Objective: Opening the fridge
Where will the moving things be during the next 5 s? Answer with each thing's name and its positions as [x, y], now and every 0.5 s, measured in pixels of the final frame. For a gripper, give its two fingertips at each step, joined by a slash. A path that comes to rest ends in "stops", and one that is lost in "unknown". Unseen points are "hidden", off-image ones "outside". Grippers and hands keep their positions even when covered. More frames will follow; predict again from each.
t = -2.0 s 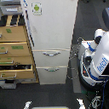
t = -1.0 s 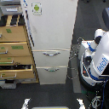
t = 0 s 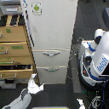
robot's right gripper: [37, 75]/[42, 82] [38, 60]/[44, 66] [35, 52]/[43, 56] [29, 42]/[37, 43] [28, 40]/[36, 39] [27, 36]/[35, 34] [27, 32]/[35, 31] [25, 31]/[33, 30] [23, 32]/[30, 32] [25, 34]/[30, 34] [28, 35]/[30, 35]

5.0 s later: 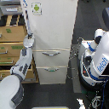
white fridge door: [50, 24] [50, 24] [50, 26] [50, 29] [50, 32] [54, 35] [61, 38] [71, 40] [89, 39] [93, 33] [92, 35]
robot's right gripper: [28, 35]/[30, 35] [29, 35]/[31, 35] [29, 38]/[31, 38] [30, 52]/[32, 52] [25, 60]/[25, 60] [19, 66]/[21, 70] [25, 65]/[29, 69] [43, 50]/[50, 56] [80, 48]/[89, 55] [100, 62]/outside [70, 68]/[79, 79]

